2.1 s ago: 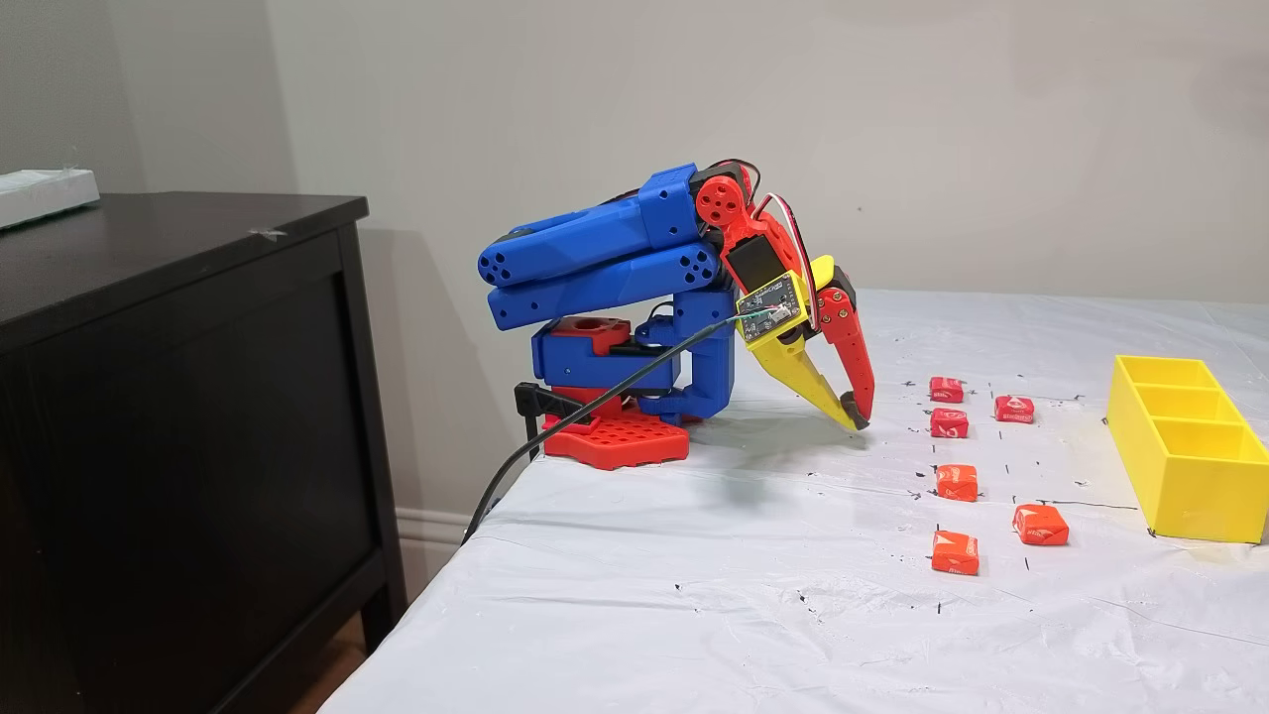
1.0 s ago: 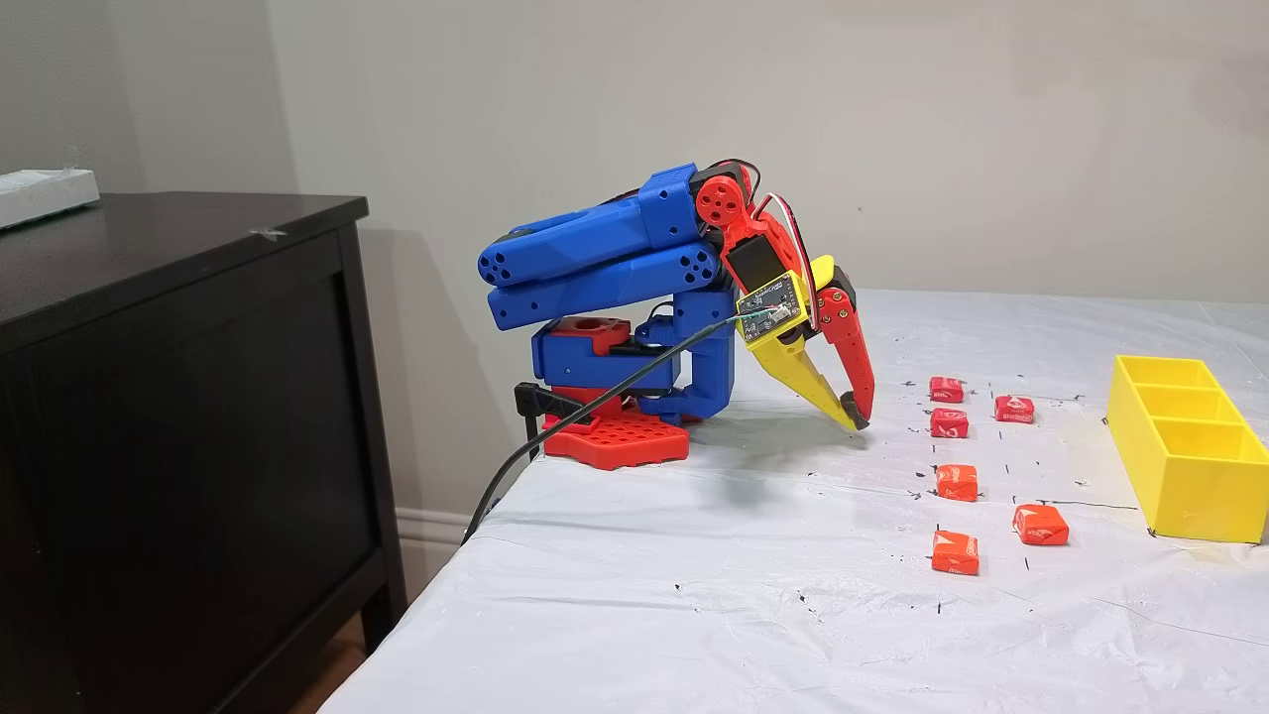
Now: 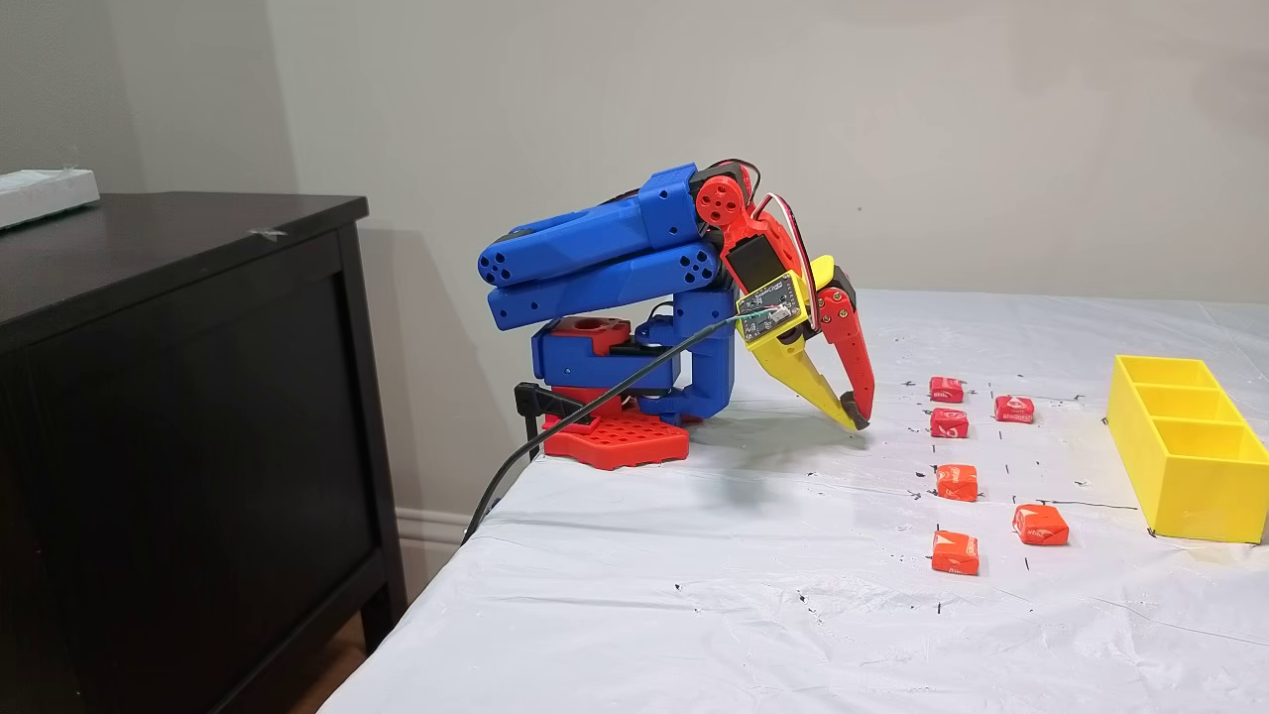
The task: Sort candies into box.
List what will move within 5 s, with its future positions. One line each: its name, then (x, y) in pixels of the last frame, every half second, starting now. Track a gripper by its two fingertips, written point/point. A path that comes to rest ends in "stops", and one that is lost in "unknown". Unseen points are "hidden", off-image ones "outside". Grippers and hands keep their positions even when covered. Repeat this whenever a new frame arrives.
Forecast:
yellow and red gripper: (857, 430)/(866, 424) (858, 430)/(868, 424) (861, 418)/(871, 413) (861, 361)/(870, 355) (857, 288)/(868, 283) (886, 293)/(908, 291) (913, 323)/(954, 321) (917, 355)/(977, 352) (913, 376)/(980, 373) (910, 397)/(983, 395) (914, 395)/(952, 387)

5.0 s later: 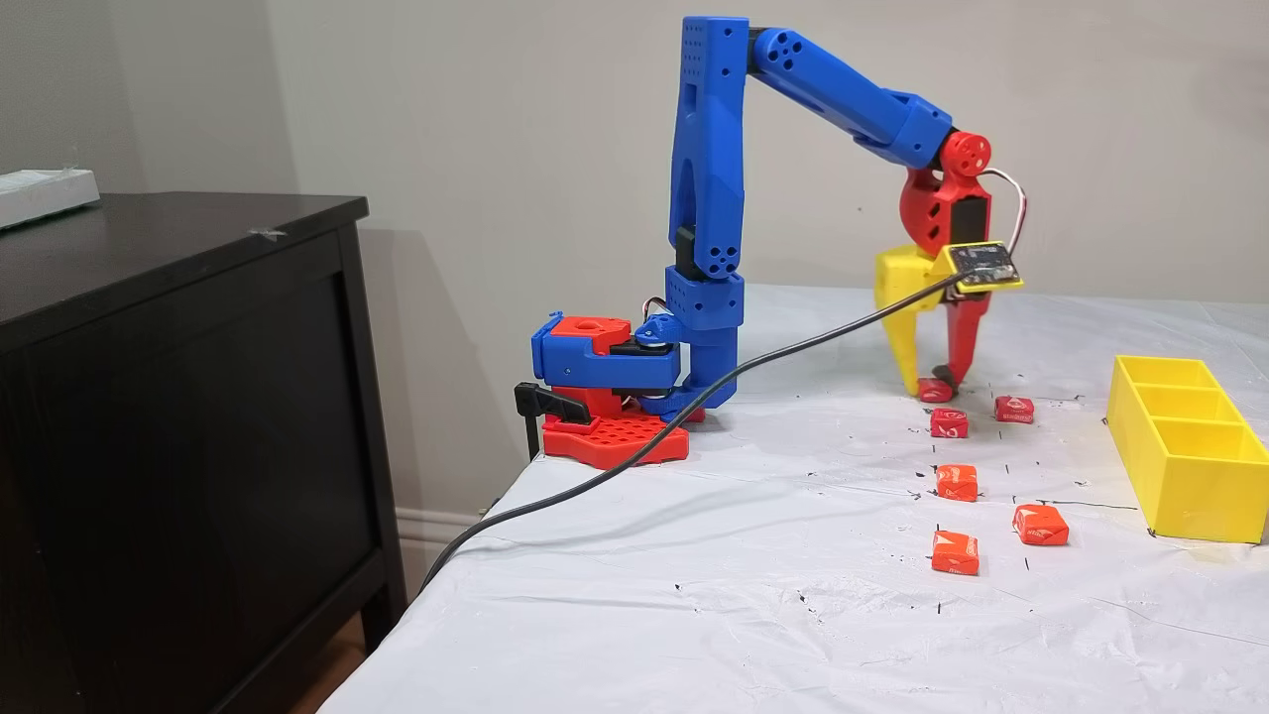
red wrapped candy: (934, 389) (1017, 294) (1123, 296) (1163, 324) (1158, 341) hidden hidden hidden hidden hidden hidden
yellow and red gripper: (914, 395)/(952, 387) (999, 307)/(1037, 292) (1108, 309)/(1148, 290) (1148, 337)/(1190, 320) (1140, 352)/(1188, 339) (1134, 353)/(1200, 337) (1078, 366)/(1145, 354) (1021, 380)/(1091, 371) (977, 395)/(1047, 390) (986, 418)/(1049, 416) (993, 407)/(1037, 399)

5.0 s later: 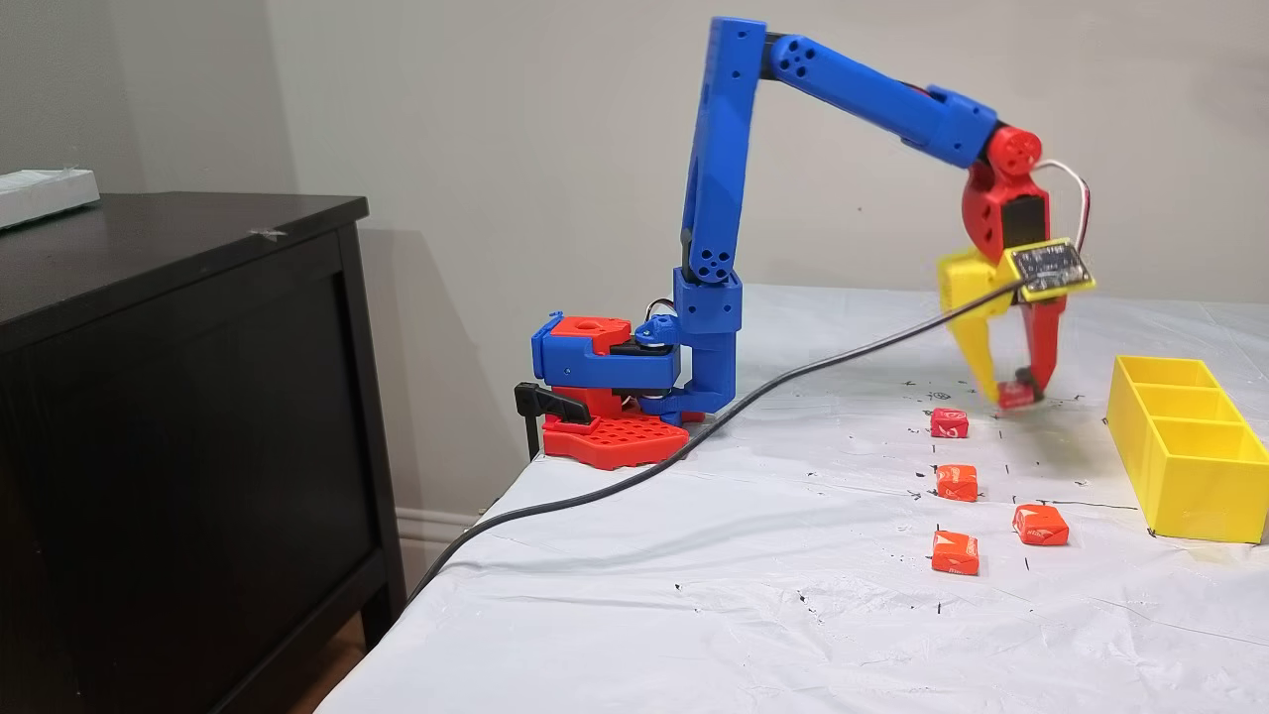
red wrapped candy: (1015, 395) (1093, 385) (1170, 375) (1176, 375) hidden hidden hidden hidden hidden hidden hidden
red wrapped candy: (948, 422) (948, 422) (948, 422) (948, 422) (948, 422) (948, 422) (948, 422) (948, 422) (947, 423) (968, 407) (1081, 339)
yellow and red gripper: (993, 407)/(1037, 399) (1071, 398)/(1118, 387) (1148, 390)/(1199, 375) (1156, 390)/(1214, 374) (1145, 384)/(1230, 364) (1099, 364)/(1114, 360) (932, 372)/(966, 368) (915, 401)/(1003, 391) (915, 434)/(982, 432) (947, 418)/(989, 412) (1063, 357)/(1108, 341)

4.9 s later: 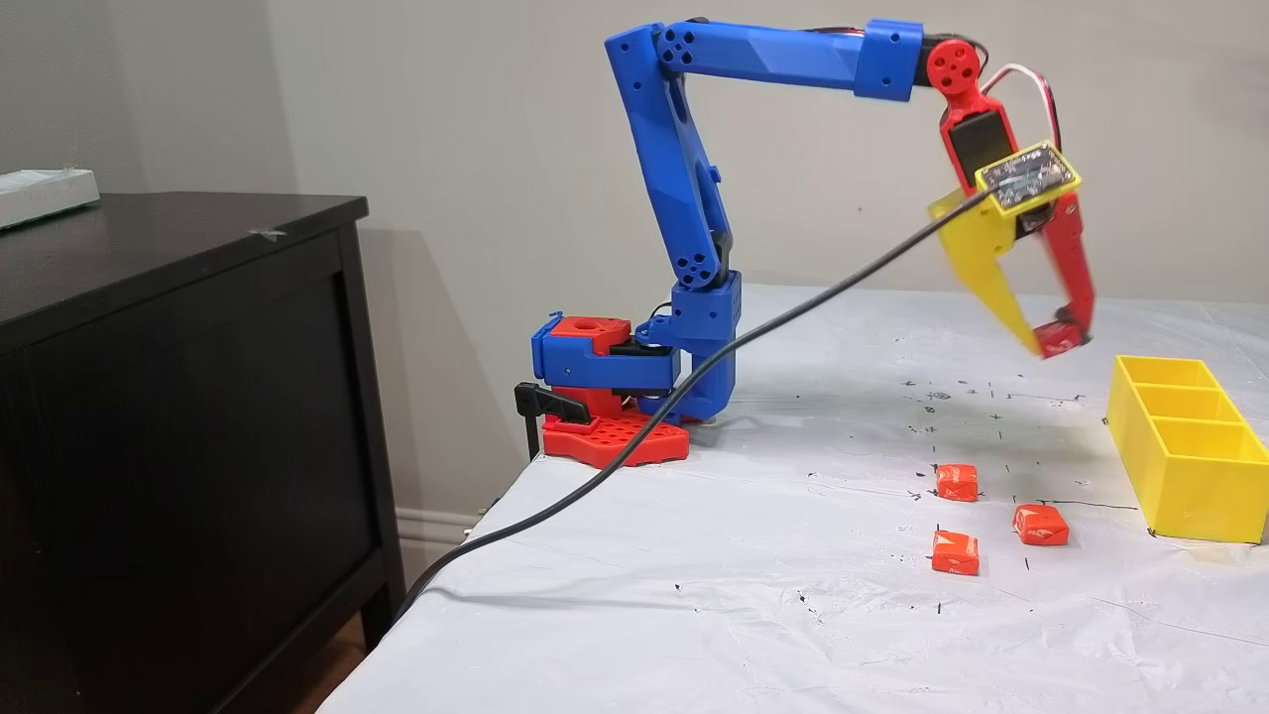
red wrapped candy: (1057, 337) (1178, 345) (1198, 397) (1196, 403) hidden hidden hidden hidden hidden hidden hidden
orange wrapped candy: (956, 482) (956, 482) (956, 482) (956, 482) (956, 482) (956, 482) (956, 482) (960, 482) (970, 482) (984, 452) (1016, 398)
yellow and red gripper: (1039, 355)/(1083, 339) (1160, 365)/(1209, 347) (1176, 416)/(1231, 401) (1171, 421)/(1244, 404) (1141, 414)/(1207, 399) (1067, 413)/(1097, 410) (978, 442)/(1043, 444) (929, 467)/(1010, 471) (942, 485)/(1006, 488) (959, 466)/(1011, 464) (994, 413)/(1042, 405)

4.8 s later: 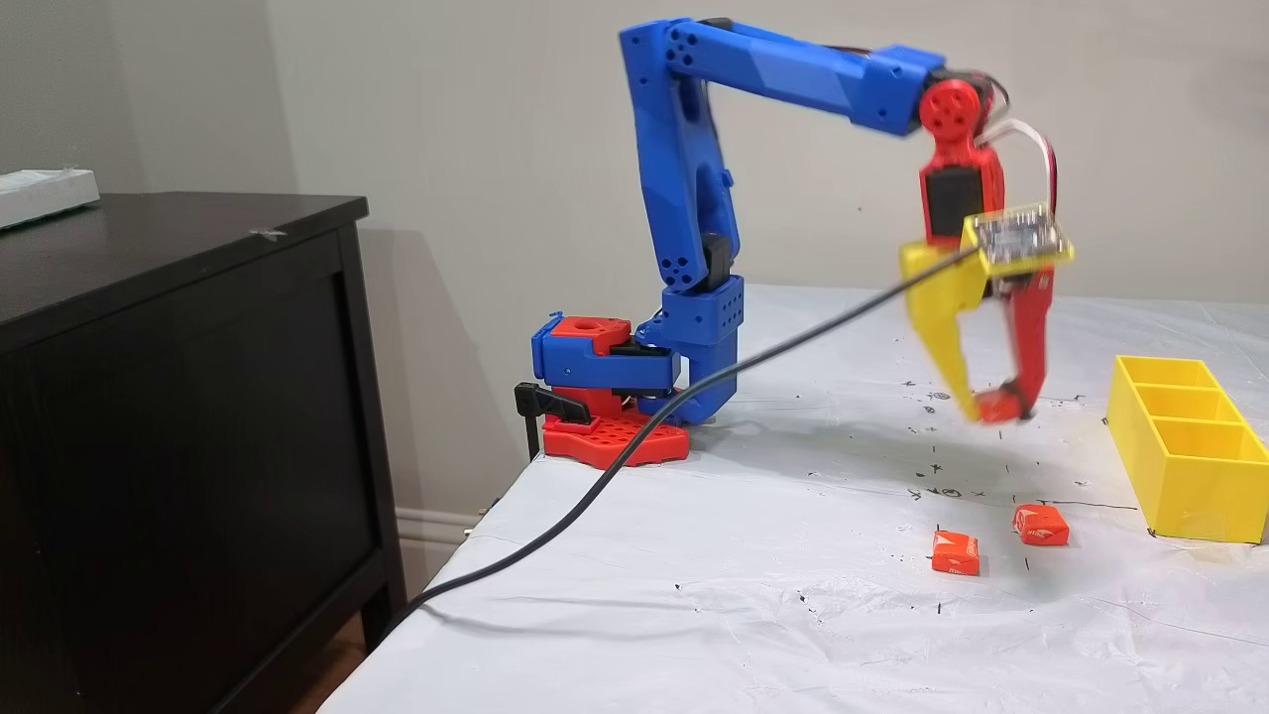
orange wrapped candy: (997, 407) (1044, 385) (1091, 364) (1138, 343) hidden hidden hidden hidden hidden hidden hidden
yellow and red gripper: (974, 420)/(1023, 415) (1024, 401)/(1071, 391) (1074, 381)/(1118, 367) (1124, 361)/(1166, 343) (1136, 359)/(1217, 319) (1130, 371)/(1146, 363) (1082, 409)/(1116, 403) (1034, 447)/(1087, 444) (999, 494)/(1087, 492) (1005, 521)/(1102, 517) (1013, 534)/(1086, 532)

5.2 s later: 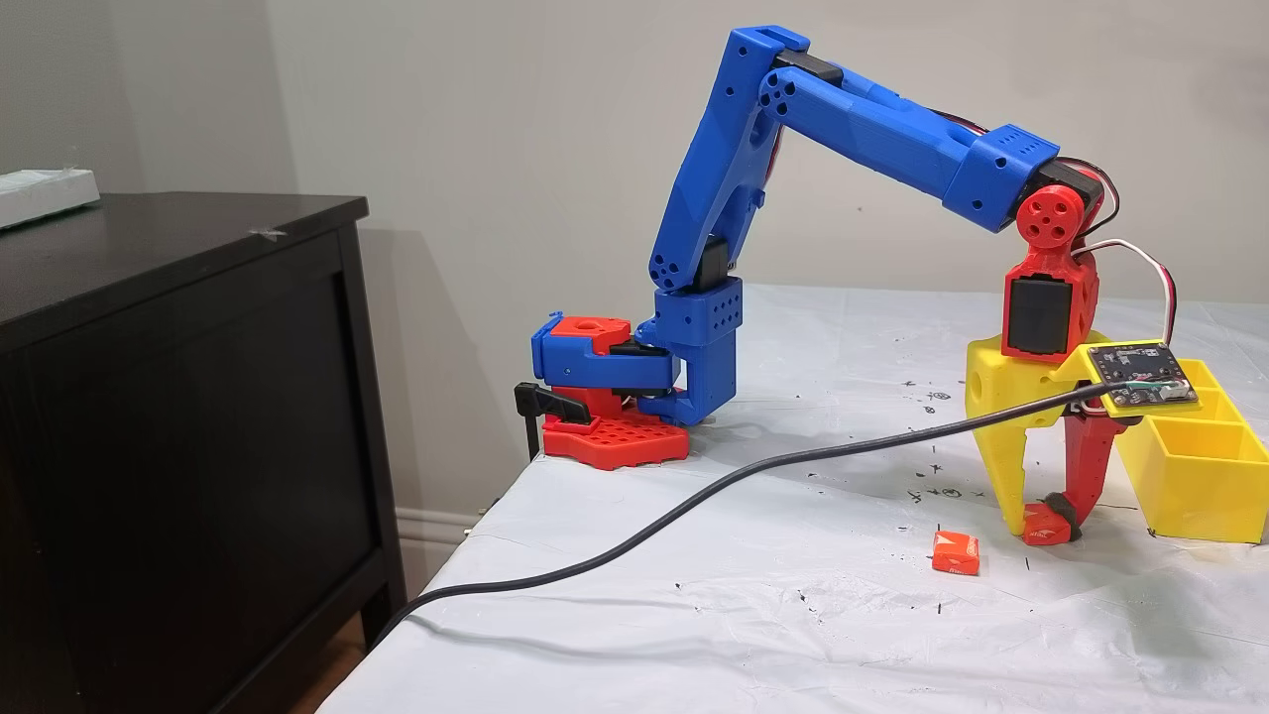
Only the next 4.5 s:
orange wrapped candy: (1045, 524) (1075, 442) (1147, 366) hidden hidden hidden hidden hidden hidden hidden
yellow and red gripper: (1017, 535)/(1071, 535) (1047, 454)/(1103, 446) (1128, 385)/(1178, 364) (1145, 378)/(1203, 353) (1145, 387)/(1214, 361) (1146, 397)/(1225, 369) (1078, 414)/(1123, 400) (1005, 444)/(1023, 441) (926, 514)/(965, 516) (908, 539)/(1017, 547)

